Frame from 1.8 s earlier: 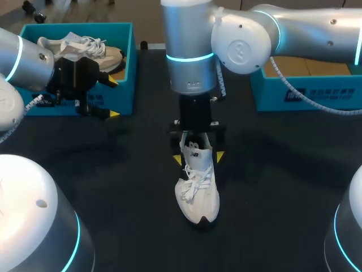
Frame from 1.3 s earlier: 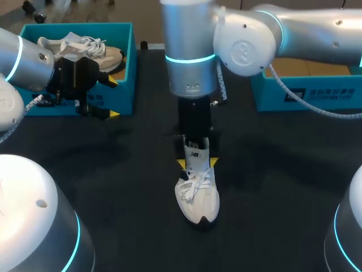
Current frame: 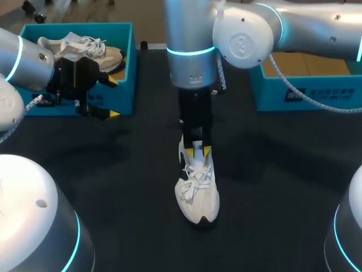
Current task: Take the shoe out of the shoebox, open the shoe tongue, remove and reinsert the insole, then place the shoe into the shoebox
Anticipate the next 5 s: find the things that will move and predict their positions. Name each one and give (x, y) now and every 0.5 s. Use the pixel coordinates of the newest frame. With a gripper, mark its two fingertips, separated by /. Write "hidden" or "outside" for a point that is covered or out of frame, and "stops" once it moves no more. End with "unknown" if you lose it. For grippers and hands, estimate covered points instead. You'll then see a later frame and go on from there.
robot's right gripper: (194, 158)/(203, 157) (195, 157)/(203, 155) (190, 153)/(198, 151) (192, 156)/(201, 154) (190, 150)/(199, 148) (197, 149)/(204, 148) (196, 145)/(201, 144) (196, 148)/(202, 147) (194, 126)/(205, 118) (189, 126)/(210, 105) (193, 129)/(202, 102)

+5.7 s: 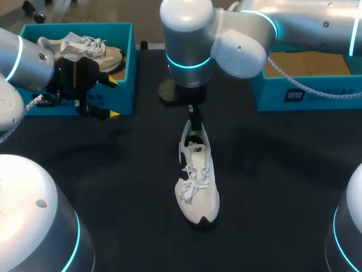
white sneaker: (197, 176) (197, 176) (197, 175) (195, 169) (194, 156) (197, 132) (205, 111) (209, 102) (208, 101) (243, 84) (275, 72)
robot's right gripper: (197, 129)/(193, 105) (195, 134)/(192, 115) (194, 135)/(193, 126) (194, 133)/(193, 130) (195, 120)/(194, 117) (193, 95)/(193, 91) (201, 70)/(200, 66) (207, 58)/(206, 54) (207, 59)/(206, 54) (232, 45)/(231, 41) (265, 33)/(263, 29)

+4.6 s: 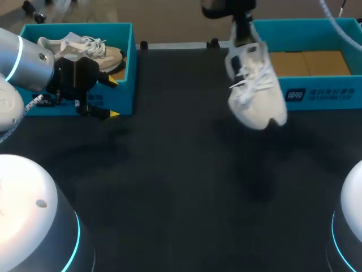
white sneaker: (255, 78) (283, 70) (299, 66) (309, 63) (335, 56) (350, 53) (355, 52) (360, 50) (359, 57) (350, 45) (337, 35)
robot's right gripper: (241, 41)/(240, 37) (272, 31)/(271, 27) (281, 32)/(279, 29) (287, 27)/(285, 24) (319, 24)/(317, 21) (345, 22)/(344, 19) (346, 22)/(345, 19) (361, 24)/(361, 21) outside outside outside

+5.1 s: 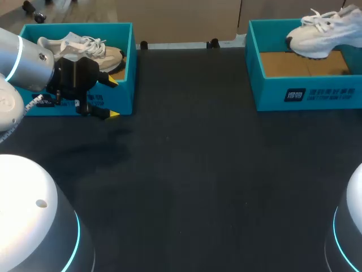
white sneaker: (334, 33) (332, 32) (329, 32) (325, 38) (320, 48) (317, 56) (318, 61) (318, 66) (319, 71) (320, 76) (320, 76)
robot's right gripper: outside outside outside outside outside (361, 49)/outside (361, 55)/outside outside outside outside (361, 78)/outside

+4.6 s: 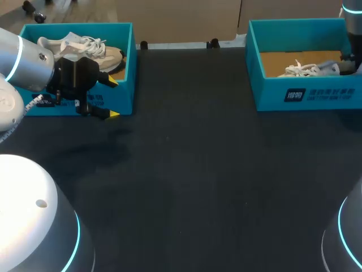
robot's left gripper: (116, 87)/(117, 114) (116, 87)/(117, 114) (116, 87)/(117, 114) (116, 87)/(117, 114) (116, 87)/(117, 114) (116, 87)/(117, 114) (116, 87)/(117, 114) (116, 87)/(117, 114) (113, 86)/(111, 114) (97, 66)/(85, 93) (87, 55)/(68, 76)
robot's right gripper: outside (361, 79)/outside (358, 80)/outside (355, 80)/outside (354, 67)/outside (348, 59)/outside (341, 57)/outside (335, 63)/(358, 59) (328, 64)/(361, 60) stops

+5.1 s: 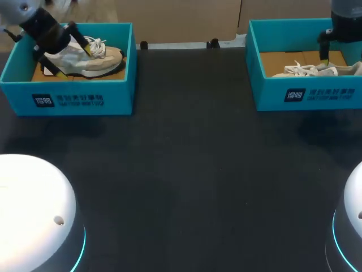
robot's left gripper: (88, 56)/(67, 76) (88, 55)/(65, 73) (73, 46)/(47, 57) (61, 45)/(34, 46) (55, 45)/(29, 43) (58, 41)/(31, 39) (56, 37)/(30, 36) (53, 37)/(27, 34) (45, 41)/(33, 39) (45, 44)/(33, 43) (48, 48)/(34, 47)

